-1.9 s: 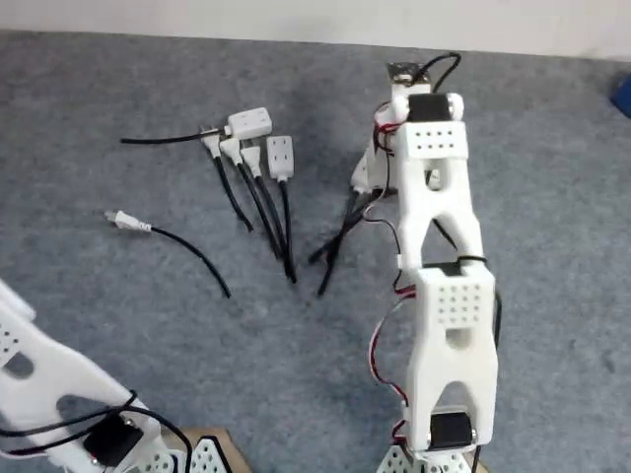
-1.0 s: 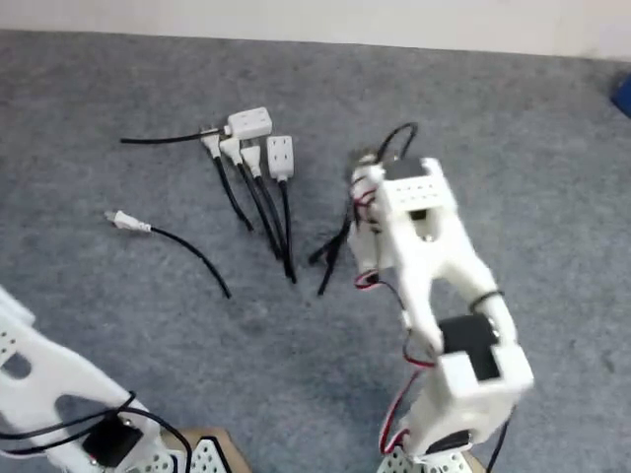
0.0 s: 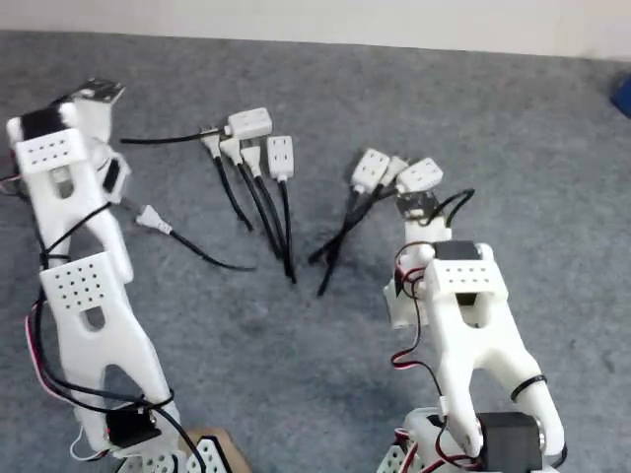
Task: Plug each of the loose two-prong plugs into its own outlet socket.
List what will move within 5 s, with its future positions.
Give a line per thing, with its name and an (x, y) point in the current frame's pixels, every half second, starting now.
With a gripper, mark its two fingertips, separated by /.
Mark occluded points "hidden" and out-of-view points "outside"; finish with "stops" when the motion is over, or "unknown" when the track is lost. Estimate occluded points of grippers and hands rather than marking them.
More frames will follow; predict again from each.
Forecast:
white two-prong plug with black cord: (222, 171) (222, 171) (222, 171) (222, 171) (222, 171) (221, 172) (202, 154) (175, 127) stops
left gripper: (139, 210)/(104, 198) (184, 223)/(151, 203) (204, 225)/(177, 209) (224, 227)/(204, 216) (239, 228)/(225, 221) (236, 229)/(226, 222) (168, 219)/(158, 215) (47, 188)/(34, 189) (16, 168)/(2, 171) outside outside

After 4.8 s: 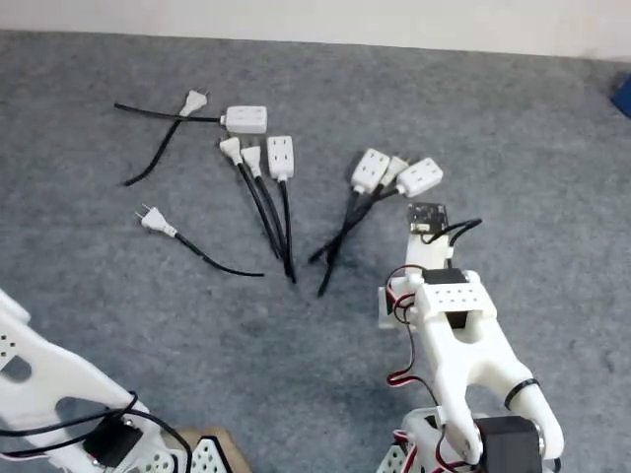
white outlet socket with black cord: hidden hidden hidden (75, 209) (248, 308) (226, 343) (217, 357) (216, 358) (214, 360) stops
left gripper: outside outside outside (87, 220)/(73, 194) (258, 325)/(259, 296) (220, 352)/(224, 321) (211, 369)/(217, 337) (217, 366)/(222, 336) (221, 355)/(224, 327) (224, 344)/(226, 319) (220, 346)/(220, 320)

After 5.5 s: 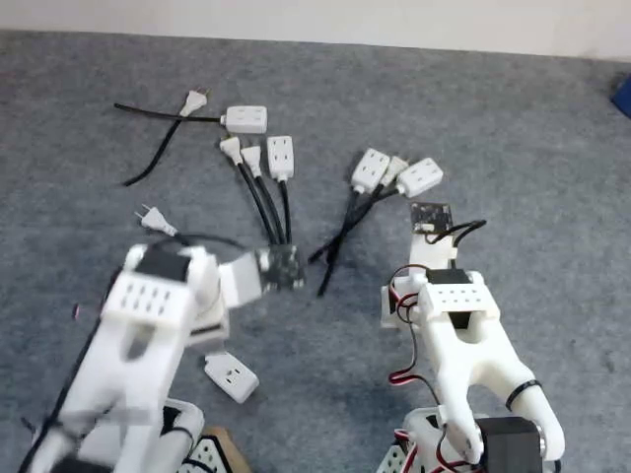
white two-prong plug with black cord: (184, 241) (184, 241) (184, 241) (184, 241) (187, 240) (189, 238) (190, 236) (190, 236) (190, 235) (188, 230) (187, 227)
white outlet socket with black cord: (212, 363) (215, 359) (218, 355) (219, 334) (214, 304) (210, 288) (209, 285) (209, 285) (207, 276) (200, 243) (195, 225)
left gripper: (210, 357)/(208, 328) (214, 367)/(217, 339) (218, 378)/(225, 350) (224, 354)/(225, 325) (224, 316)/(217, 290) (205, 283)/(195, 259) (188, 269)/(175, 243) (210, 303)/(200, 271) (215, 293)/(203, 263) (184, 249)/(168, 220) (164, 221)/(144, 191)

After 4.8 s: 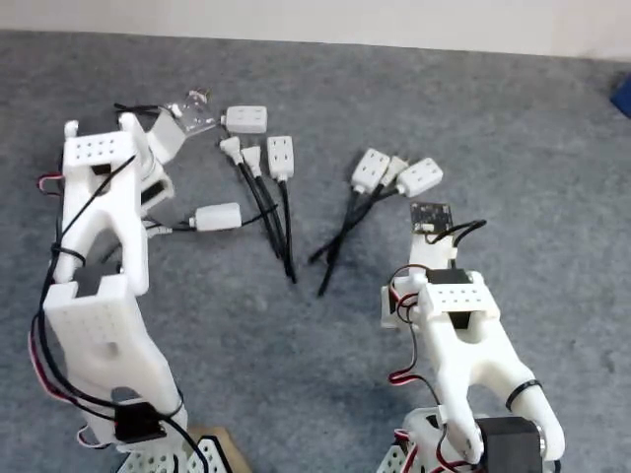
white two-prong plug with black cord: (187, 227) (187, 227) (187, 227) (187, 219) (186, 210) stops
white outlet socket with black cord: (195, 224) (195, 225) (195, 225) (197, 210) (200, 190) (230, 204) (235, 287) (227, 337) stops
left gripper: (166, 223)/(147, 195) (197, 227)/(175, 189) (209, 238)/(193, 192) (205, 226)/(196, 186) (209, 201)/(202, 173) (240, 214)/(232, 186) (239, 304)/(237, 268) (226, 361)/(228, 319) (244, 354)/(244, 316) (266, 346)/(263, 313) (278, 341)/(276, 313)

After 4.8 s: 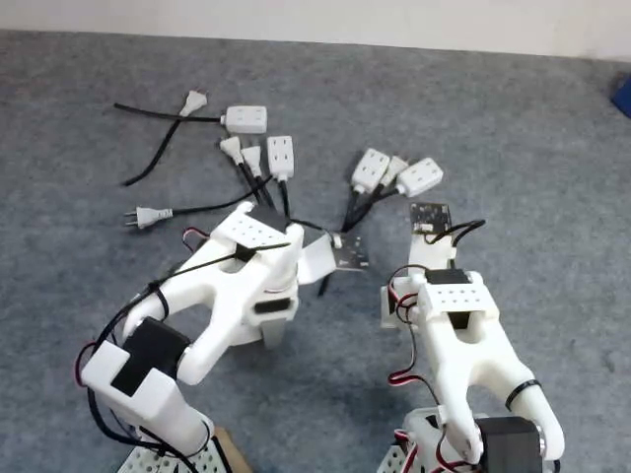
white outlet socket with black cord: (229, 338) (235, 338) (230, 338) (229, 342) (231, 344) (232, 343) (234, 338) (248, 329) (274, 324) (289, 321) (291, 324)
left gripper: (272, 347)/(269, 313) (288, 333)/(287, 311) (256, 330)/(250, 297) (239, 337)/(232, 298) (239, 346)/(232, 307) (242, 351)/(237, 316) (247, 351)/(242, 318) (262, 345)/(259, 312) (289, 339)/(287, 307) (308, 338)/(302, 304) (312, 345)/(304, 307)

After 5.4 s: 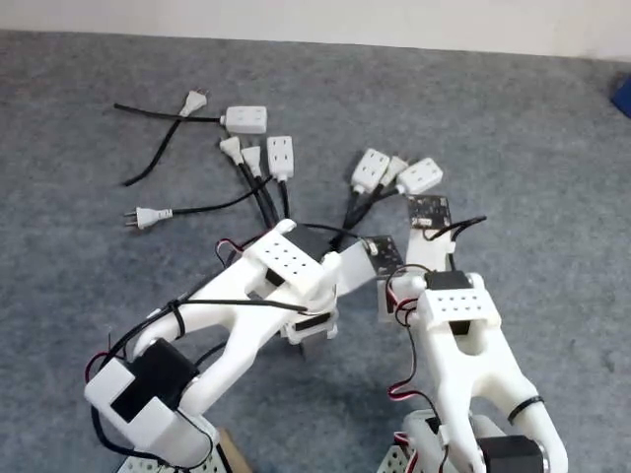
white two-prong plug with black cord: (186, 210) (183, 211) (183, 211) (183, 211) (183, 211) (183, 211) (183, 211) (183, 211) (183, 211) (211, 206) (239, 202)
left gripper: (314, 359)/(303, 310) (309, 338)/(293, 305) (269, 225)/(233, 213) (270, 224)/(233, 211) (233, 201)/(191, 194) (190, 185)/(144, 186) (137, 186)/(94, 200) (70, 205)/(32, 232) (57, 210)/(20, 238) (69, 207)/(30, 233) (81, 204)/(39, 227)
right gripper: (406, 299)/(428, 297) (392, 282)/(414, 279) (404, 302)/(425, 300) (411, 249)/(434, 249) (391, 216)/(414, 213) (361, 198)/(384, 194) (295, 221)/(315, 210) (223, 236)/(239, 213) (196, 229)/(209, 205) (216, 219)/(225, 202) (240, 211)/(245, 200)

